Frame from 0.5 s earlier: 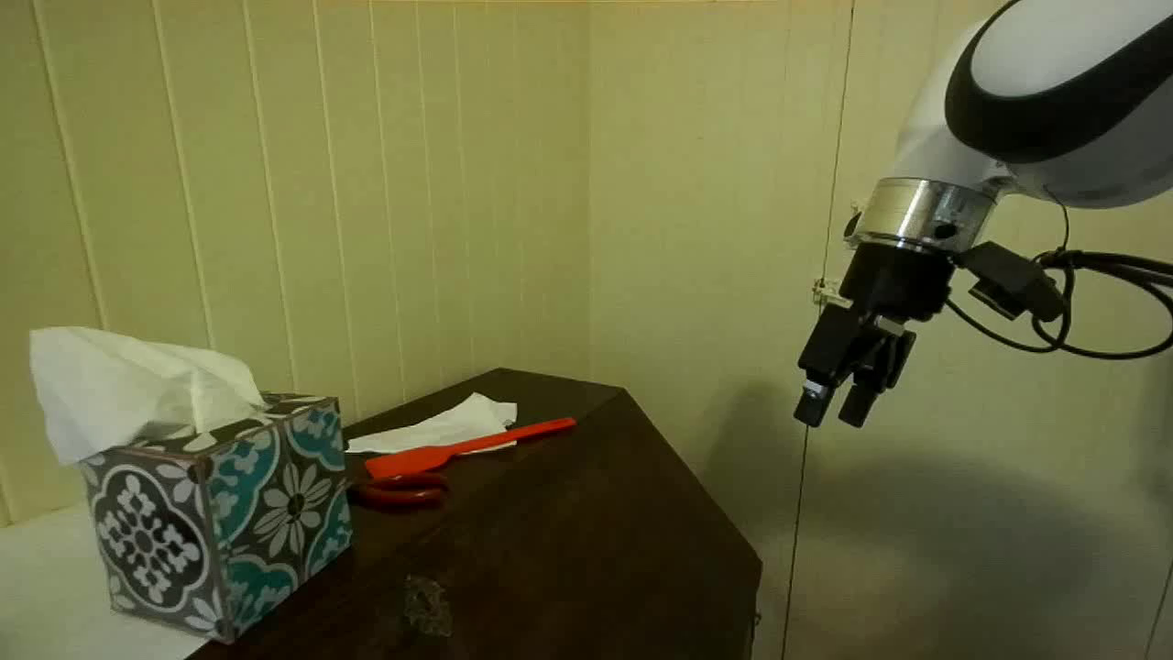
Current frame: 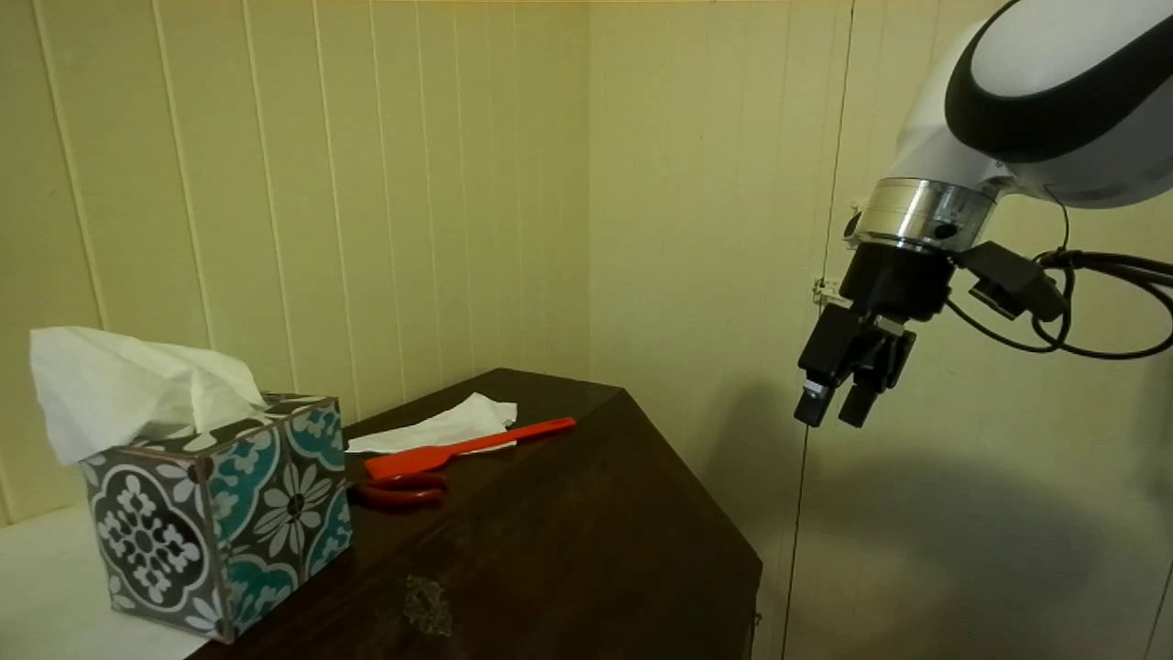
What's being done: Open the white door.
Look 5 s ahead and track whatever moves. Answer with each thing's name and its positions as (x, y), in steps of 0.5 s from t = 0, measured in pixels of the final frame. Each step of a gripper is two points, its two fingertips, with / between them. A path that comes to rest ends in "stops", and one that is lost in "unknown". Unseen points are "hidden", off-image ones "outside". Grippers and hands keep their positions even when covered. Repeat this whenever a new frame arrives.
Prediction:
gripper: (849, 425)/(806, 424) (844, 355)/(802, 363) (845, 281)/(803, 295) (861, 259)/(818, 270) (855, 259)/(815, 269) (869, 262)/(850, 266) (847, 280)/(847, 280) (846, 281)/(846, 282) (845, 280)/(844, 280) (849, 290)/(848, 290) (848, 301)/(847, 301)

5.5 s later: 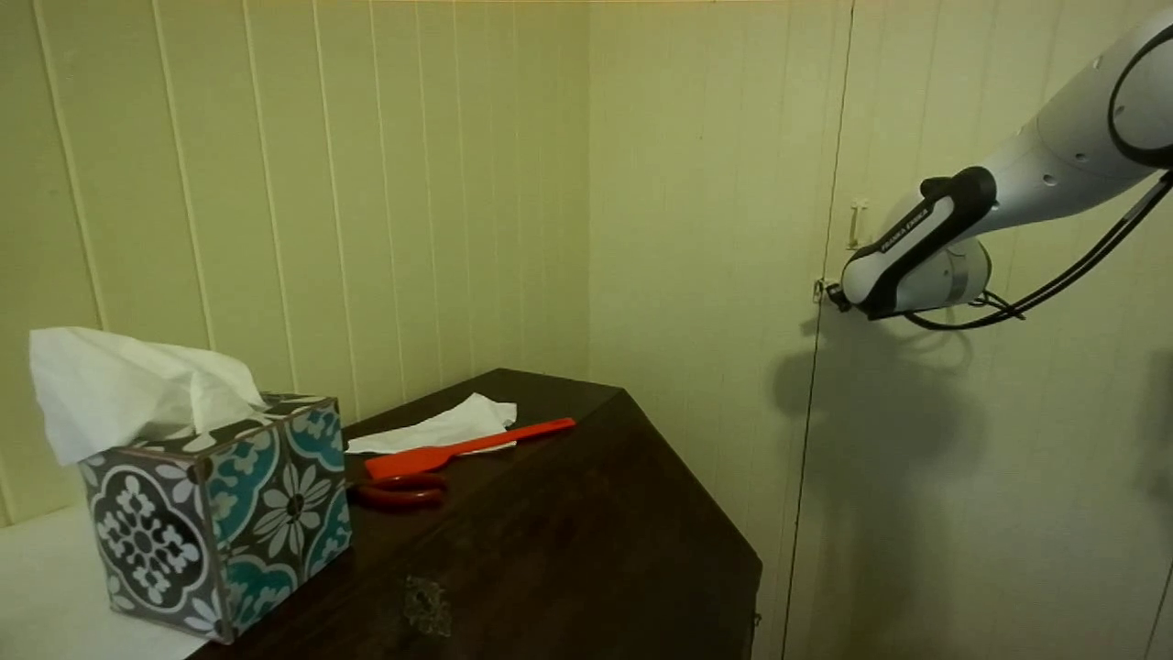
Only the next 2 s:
gripper: (844, 310)/(843, 310) (828, 334)/(828, 334) (824, 352)/(824, 352) (840, 332)/(831, 333) (866, 294)/(818, 294)

